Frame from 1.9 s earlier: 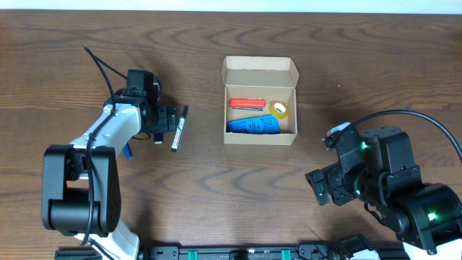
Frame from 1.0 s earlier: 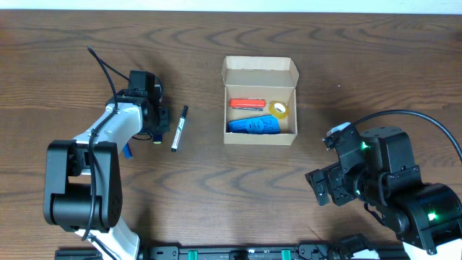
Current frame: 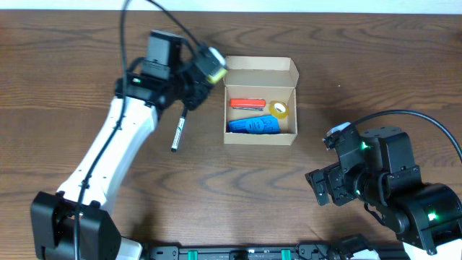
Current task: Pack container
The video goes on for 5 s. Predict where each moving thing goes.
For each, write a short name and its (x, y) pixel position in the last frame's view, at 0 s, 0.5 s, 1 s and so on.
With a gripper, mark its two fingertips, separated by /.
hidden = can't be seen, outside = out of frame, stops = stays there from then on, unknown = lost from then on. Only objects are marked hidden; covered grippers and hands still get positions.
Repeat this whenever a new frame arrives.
yellow highlighter: (205, 83) hidden hidden hidden (254, 128) stops
robot's left gripper: (207, 79)/(211, 84) (257, 109)/(256, 115) (260, 119)/(259, 125) (260, 118)/(259, 129) (259, 106)/(259, 122) (198, 58)/(216, 75) (154, 88)/(177, 101) (168, 112)/(188, 122) (174, 115)/(193, 123) (179, 117)/(192, 123) (184, 119)/(186, 120)

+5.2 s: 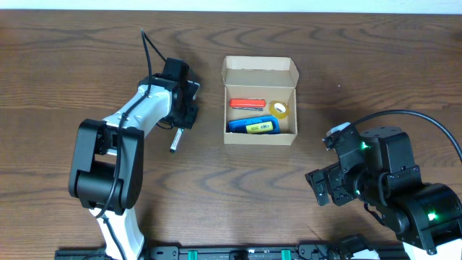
black-capped white marker: (180, 130) (180, 115) hidden hidden hidden hidden hidden (250, 112) stops
robot's left gripper: (184, 121)/(186, 121) (189, 60)/(191, 61) (256, 82)/(256, 84) (269, 107)/(269, 109) (268, 115)/(268, 116) (267, 112)/(266, 118) (268, 104)/(268, 116) (220, 58)/(230, 72) (115, 89)/(131, 91) (109, 115)/(117, 115) (114, 132)/(127, 131)

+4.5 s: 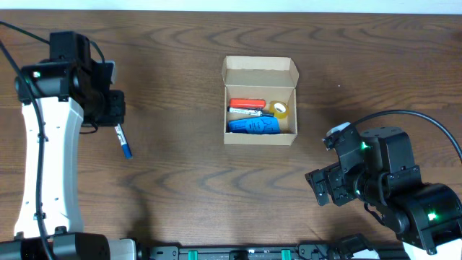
blue-capped white marker: (121, 136) (121, 136) (121, 136) (121, 136) (122, 136) (125, 134) (154, 105) (183, 76) (199, 61) hidden hidden
robot's left gripper: (111, 116)/(118, 117) (113, 132)/(128, 132) (106, 139)/(130, 135) (115, 144)/(136, 138) (119, 143)/(134, 139) (124, 142)/(130, 140) (124, 133)/(126, 133) (158, 66)/(161, 67) (229, 86)/(231, 87) (255, 107)/(256, 109) (250, 113)/(250, 115)

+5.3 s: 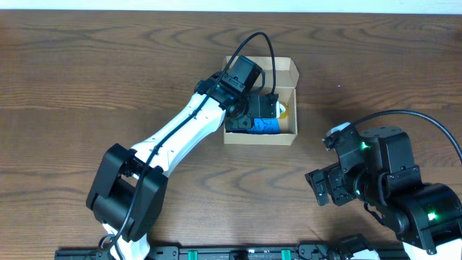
robot's left gripper: (248, 111)/(248, 113) (247, 101)/(247, 119) (232, 102)/(235, 108) (210, 109)/(210, 109) (185, 105)/(186, 105) (195, 93)/(195, 93) (198, 67)/(199, 67) (212, 63)/(212, 63) (223, 72)/(223, 72) (229, 65)/(229, 65) (226, 52)/(226, 52)
robot's right gripper: (307, 176)/(345, 160) (307, 176)/(345, 160) (307, 176)/(345, 160) (307, 176)/(345, 160) (306, 175)/(344, 159) (310, 143)/(318, 141) (312, 95)/(312, 95) (306, 86)/(306, 86) (289, 83)/(289, 83) (279, 69)/(279, 69) (278, 64)/(278, 64)

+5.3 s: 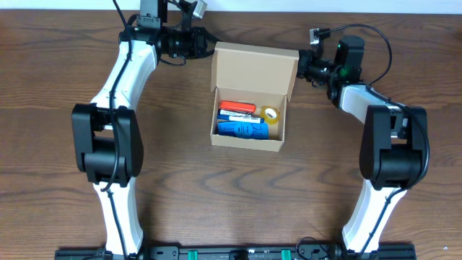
cardboard box with hinged lid: (252, 97) (250, 104) (249, 112) (248, 119) stops
robot's left gripper: (224, 46)/(224, 46) (216, 67)/(217, 67) (210, 88)/(210, 89) (207, 91)/(207, 92) (216, 119)/(217, 119) (217, 126)/(217, 127) (208, 128)/(209, 129) (193, 168)/(194, 168) (179, 158)/(207, 184) (179, 159)/(207, 185) (140, 144)/(178, 164)
robot's right gripper: (278, 58)/(278, 58) (289, 68)/(289, 68) (288, 86)/(288, 86) (279, 104)/(279, 104) (277, 128)/(277, 128) (277, 132)/(277, 132) (284, 121)/(284, 121) (316, 164)/(316, 164) (303, 184)/(337, 176) stops

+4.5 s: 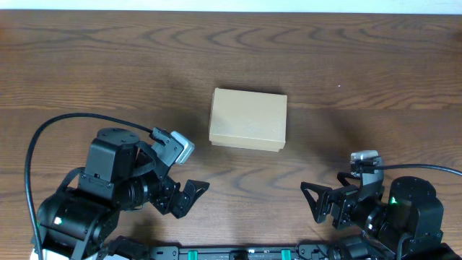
robot's left gripper: (179, 159)/(207, 185) (140, 144)/(178, 164) (137, 161)/(172, 167) stops
robot's right gripper: (303, 184)/(337, 176) (303, 184)/(337, 176) (302, 184)/(336, 176) (302, 184)/(336, 176) (302, 184)/(336, 176) (302, 184)/(336, 176) (289, 178)/(322, 165) (281, 188)/(312, 173) stops

